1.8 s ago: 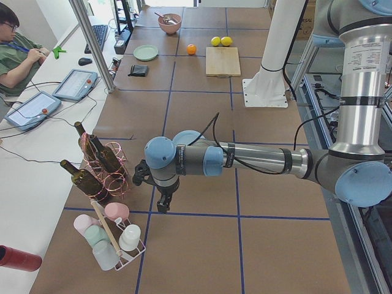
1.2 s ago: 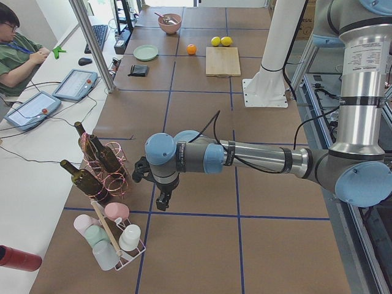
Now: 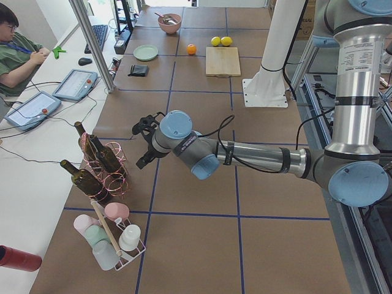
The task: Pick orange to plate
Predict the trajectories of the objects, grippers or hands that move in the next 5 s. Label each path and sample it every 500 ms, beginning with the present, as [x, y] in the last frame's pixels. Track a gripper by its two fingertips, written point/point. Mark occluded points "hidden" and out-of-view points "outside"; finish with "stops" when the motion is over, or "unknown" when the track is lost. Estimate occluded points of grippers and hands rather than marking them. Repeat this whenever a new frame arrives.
light blue plate: [189, 145] [189, 145] [189, 145] [189, 145] [189, 145] [188, 137] [187, 123] [187, 109] [188, 96] [189, 89] [189, 89]
robot's left gripper: [143, 165]/[159, 151] [160, 164]/[170, 149] [175, 161]/[177, 150] [180, 163]/[183, 153] [184, 163]/[186, 155] [186, 159]/[186, 157] [187, 144]/[187, 143] [181, 112]/[181, 111] [187, 97]/[187, 97] [187, 100]/[187, 99] [186, 102]/[187, 96]

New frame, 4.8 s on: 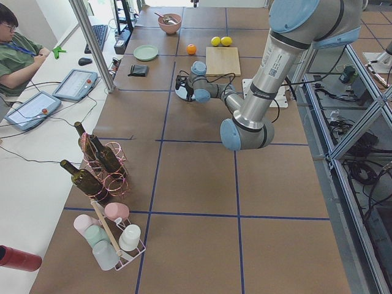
orange: [191, 50] [191, 50] [191, 50] [191, 50] [191, 50] [191, 50] [191, 50] [191, 50] [191, 50] [190, 50] [189, 62]
robot's left gripper: [187, 101]/[187, 99] [180, 101]/[184, 90] [159, 116]/[168, 105] [146, 176]/[159, 159] [166, 220]/[176, 198] [171, 222]/[180, 200] stops
robot's right gripper: [194, 13]/[191, 8] [193, 13]/[189, 8] [190, 16]/[186, 12] [187, 19]/[184, 15] [186, 24]/[182, 20] [188, 44]/[186, 38] [189, 52]/[187, 45] [189, 56]/[187, 48] [191, 58]/[189, 51] [190, 58]/[188, 52] [185, 65]/[185, 59]

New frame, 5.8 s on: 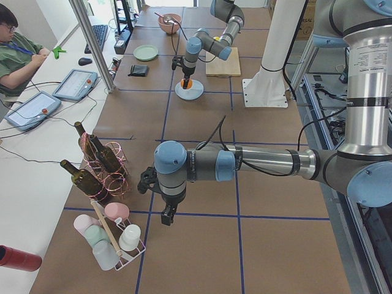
robot's left gripper: [170, 221]/[180, 199] [170, 221]/[180, 199] [170, 220]/[179, 198] [170, 221]/[179, 199] [172, 223]/[181, 201] [173, 224]/[182, 201] [178, 221]/[186, 199] [178, 220]/[186, 197] [177, 218]/[186, 195] stops
robot's right gripper: [184, 92]/[185, 83] [186, 95]/[187, 86] [186, 95]/[187, 85] [179, 85]/[181, 75] [170, 50]/[169, 43] [175, 20]/[171, 13] [189, 8]/[187, 2] [199, 9]/[198, 3] stops

